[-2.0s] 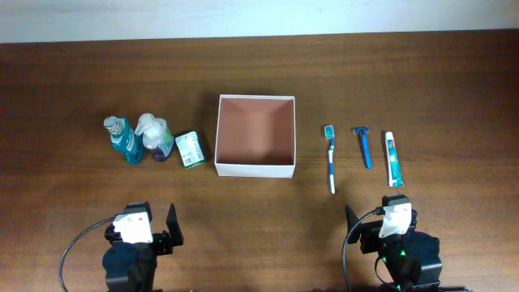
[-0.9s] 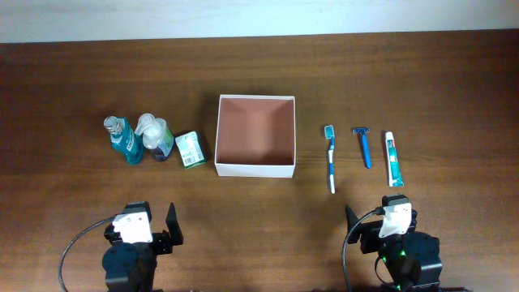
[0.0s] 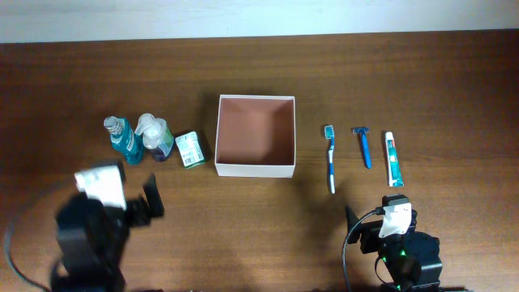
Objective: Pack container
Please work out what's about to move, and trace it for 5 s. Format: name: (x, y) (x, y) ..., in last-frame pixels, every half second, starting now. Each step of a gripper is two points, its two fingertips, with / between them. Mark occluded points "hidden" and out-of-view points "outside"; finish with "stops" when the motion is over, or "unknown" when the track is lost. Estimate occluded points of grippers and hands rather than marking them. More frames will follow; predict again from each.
teal mouthwash bottle: (124, 140) (124, 140) (124, 140) (122, 144) (111, 143) (152, 96) (236, 109) (232, 114) stops
robot's left gripper: (101, 180)/(150, 173) (82, 112)/(131, 108) (87, 125)/(125, 119) (108, 136)/(125, 134) (104, 133)/(117, 131) (142, 90)/(160, 92) (230, 99)/(243, 102) (221, 106)/(244, 111) (204, 98)/(237, 104) (131, 104)/(171, 105) (136, 135)/(167, 135)

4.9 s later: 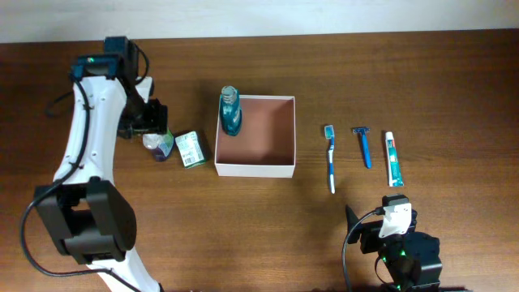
clear pump bottle with purple liquid: (156, 138) (157, 139) (159, 135) (159, 134) (159, 134) (159, 134) (158, 137) (206, 129) (256, 121) stops
robot's left gripper: (132, 134)/(164, 133) (144, 138)/(167, 139) (150, 144)/(162, 144) (130, 124)/(161, 123) (141, 126)/(170, 122) (149, 124)/(164, 122) (148, 133)/(162, 130) (198, 117)/(216, 121) (254, 108)/(269, 113) (238, 113)/(271, 124) (178, 116)/(223, 128)

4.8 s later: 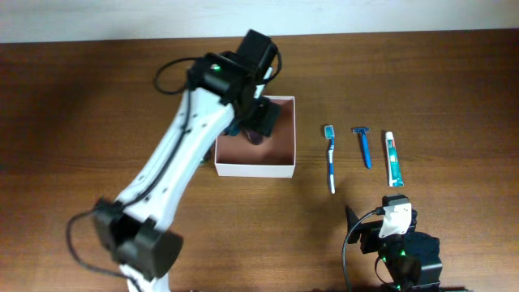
small green and white box: (191, 149) (191, 149) (191, 149) (192, 150) (187, 151) hidden hidden hidden (278, 133) stops
robot's left gripper: (222, 110)/(263, 124) (153, 121)/(194, 117) (175, 154)/(207, 147) (182, 156)/(205, 151) (183, 166)/(198, 162) (190, 130)/(209, 129) (270, 129)/(287, 133) (260, 131)/(297, 139) (182, 112)/(233, 118) (96, 133)/(152, 129) (96, 133)/(152, 129)
robot's right gripper: (348, 207)/(387, 200) (348, 207)/(387, 200) (348, 207)/(387, 200) (348, 207)/(387, 200) (348, 207)/(387, 200) (348, 207)/(387, 200) (348, 207)/(387, 200) (348, 207)/(387, 200) (348, 207)/(387, 200) (341, 194)/(377, 183) (334, 197)/(364, 198)

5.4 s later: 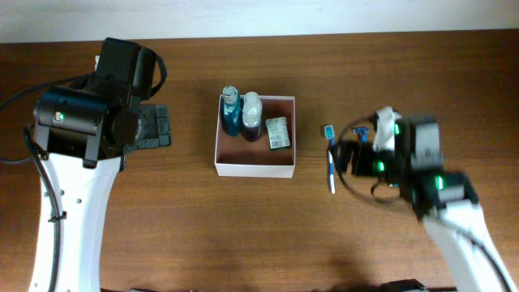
blue and white toothbrush: (331, 158) (331, 158) (331, 158) (332, 159) (335, 158) (339, 156) (324, 154) (268, 154) (252, 158) stops
robot's right gripper: (332, 148)/(369, 150) (317, 142)/(345, 143) (326, 157)/(338, 157) (332, 160)/(333, 160) (328, 158)/(336, 159) (340, 166)/(340, 166) (305, 130)/(306, 130) (253, 145)/(253, 145) (272, 147)/(287, 129) (357, 124)/(387, 128) (358, 143)/(375, 145)

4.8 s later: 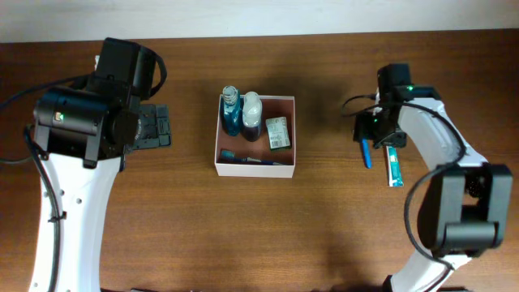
blue disposable razor: (364, 147) (364, 147) (356, 138) (322, 144) (288, 150) (261, 155) stops
Colgate toothpaste tube: (393, 160) (393, 160) (393, 160) (393, 160) (393, 160) (393, 160) (391, 161) (390, 161) (331, 143) hidden hidden
robot's right gripper: (358, 138)/(383, 142) (362, 148)/(366, 148) (354, 137)/(355, 137) (257, 143)/(257, 142) (263, 150)/(277, 130) (375, 118)/(401, 118) (380, 148)/(401, 152) (387, 160)/(387, 160) (328, 128)/(328, 128) (253, 134)/(253, 134) (251, 159)/(267, 122)

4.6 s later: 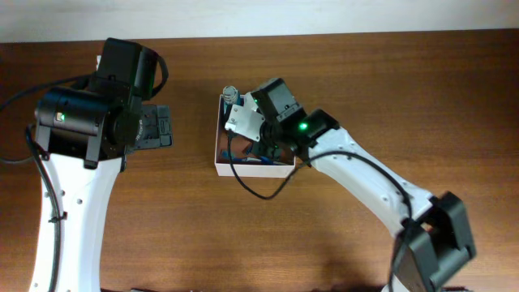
robot's left gripper: (97, 133)/(153, 129) (97, 133)/(153, 129) (97, 133)/(153, 129) (97, 133)/(153, 129) (97, 133)/(153, 129) (97, 133)/(153, 129) (97, 133)/(153, 129) (94, 134)/(151, 129) (54, 149)/(108, 125) (112, 213)/(154, 197) (132, 215)/(171, 205)
robot's right gripper: (253, 132)/(253, 132) (254, 156)/(277, 121) (333, 139)/(381, 114) (390, 168)/(444, 160) (355, 203)/(396, 195) (349, 209)/(388, 203) stops

